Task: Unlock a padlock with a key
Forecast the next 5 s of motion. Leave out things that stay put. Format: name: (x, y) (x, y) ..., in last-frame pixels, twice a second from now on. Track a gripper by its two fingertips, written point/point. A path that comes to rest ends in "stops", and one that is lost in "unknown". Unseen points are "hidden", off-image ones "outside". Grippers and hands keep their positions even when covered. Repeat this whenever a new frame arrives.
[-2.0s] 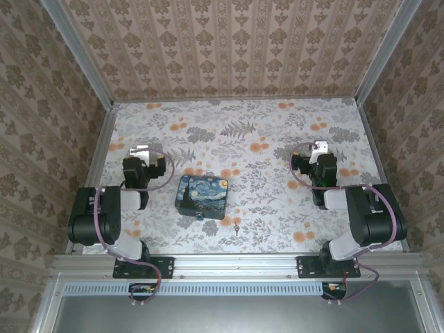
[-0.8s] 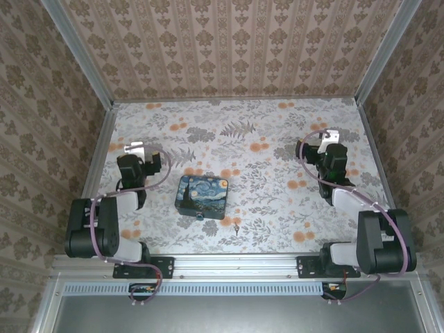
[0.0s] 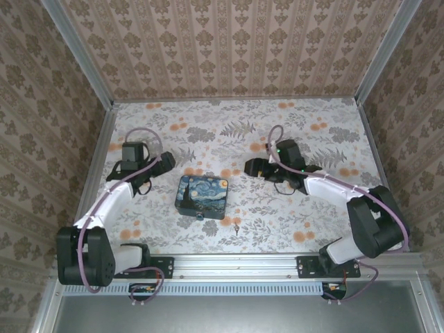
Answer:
Starry Night tin box: (202, 197) (202, 197) (202, 197) (215, 181) (227, 164) (230, 164) stops
robot's left gripper: (150, 167)/(171, 158) (170, 185)/(190, 178) (180, 190)/(199, 183) (197, 175)/(216, 168) (209, 159)/(226, 152) (211, 161)/(228, 153) (194, 161)/(210, 150) (187, 161)/(205, 152) (185, 164)/(203, 155) stops
robot's right gripper: (244, 168)/(257, 171) (225, 189)/(238, 191) (219, 187)/(228, 189) (232, 169)/(237, 172) (240, 149)/(248, 155) (240, 144)/(251, 152) (255, 157)/(266, 164) (236, 208)/(248, 206) (232, 226)/(242, 222) (229, 229)/(238, 224) (234, 225)/(235, 225)

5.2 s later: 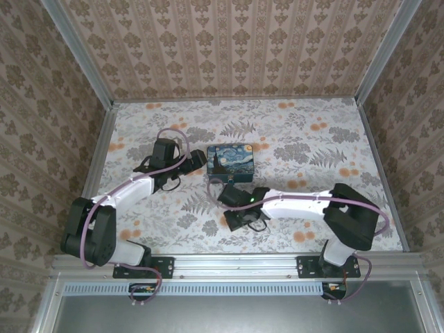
small metal key: hidden hidden (232, 152) hidden (243, 210) hidden hidden hidden hidden hidden hidden
robot's left gripper: (187, 166)/(205, 156) (198, 160)/(212, 148) (213, 153)/(220, 140) (220, 153)/(226, 139) (210, 157)/(221, 145) (203, 157)/(216, 144) (200, 159)/(213, 146) (200, 160)/(212, 147) (198, 160)/(210, 147) stops
robot's right gripper: (232, 220)/(232, 220) (234, 163)/(234, 163) (234, 143)/(235, 143) (238, 161)/(239, 162) (237, 201)/(245, 203) (239, 204)/(250, 204) (241, 213)/(249, 211) (240, 207)/(246, 206) (241, 210)/(247, 209) (238, 210)/(247, 208) (238, 206)/(247, 206)

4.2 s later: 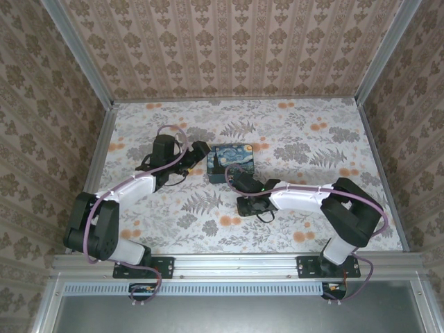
robot's right gripper: (240, 210)/(247, 209) (236, 208)/(246, 207) (238, 211)/(246, 211) (239, 209)/(245, 210) (241, 209)/(245, 210) (242, 209)/(242, 210) (242, 204)/(242, 204) (242, 192)/(243, 192) (238, 206)/(249, 205) (237, 209)/(245, 207) (239, 201)/(240, 201)

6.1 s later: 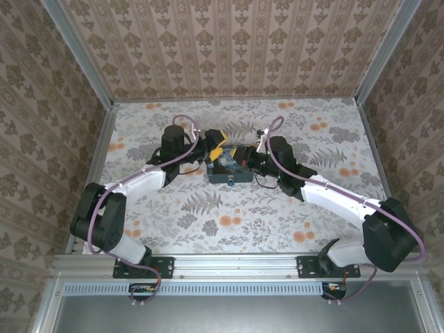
small metal key: (230, 154) (226, 151) hidden (246, 205) (246, 205) hidden hidden (243, 200) hidden hidden hidden
robot's left gripper: (223, 147)/(228, 136) (227, 144)/(229, 132) (208, 150)/(216, 138) (205, 156)/(216, 143) (201, 156)/(213, 143) stops
robot's right gripper: (232, 152)/(232, 152) (228, 148)/(229, 148) (242, 196)/(249, 199) (246, 190)/(257, 192) (242, 208)/(250, 206) (239, 211)/(246, 210) (234, 208)/(241, 208) (223, 194)/(229, 193) (239, 202)/(249, 197) stops

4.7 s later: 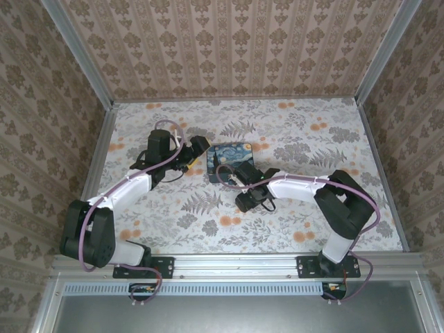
small metal key: hidden hidden hidden hidden hidden hidden (226, 162) (225, 144) stops
robot's left gripper: (199, 157)/(210, 143) (199, 157)/(210, 143) (199, 157)/(210, 143) (199, 157)/(210, 143) (199, 158)/(210, 145) (200, 157)/(211, 144) (208, 152)/(214, 137) (220, 147)/(223, 137) (224, 143)/(225, 135) stops
robot's right gripper: (241, 205)/(250, 198) (241, 203)/(248, 197) (240, 202)/(244, 198) (240, 200)/(241, 200) (239, 201)/(239, 201) (236, 192)/(236, 192) (231, 158)/(231, 158) (227, 142)/(228, 142) stops

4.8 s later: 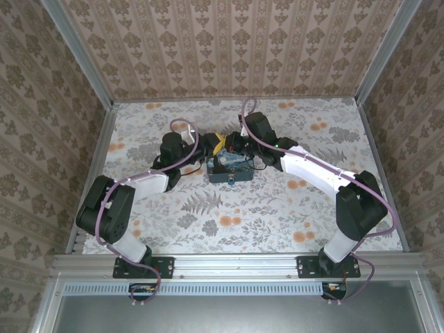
robot's left gripper: (225, 140)/(225, 137) (225, 140)/(225, 137) (225, 142)/(225, 138) (225, 141)/(225, 140) (225, 141)/(225, 141) (224, 147)/(224, 147) (223, 139)/(223, 139) (226, 136)/(226, 136) (225, 140)/(225, 140) stops
robot's right gripper: (225, 141)/(225, 141) (225, 141)/(226, 141) (226, 142)/(226, 142) (225, 143)/(226, 143) (227, 144)/(227, 144) (245, 147)/(257, 151) (263, 133)/(281, 141) (257, 127)/(265, 133) (243, 123)/(247, 126) (229, 131)/(231, 132) (227, 133)/(229, 135)

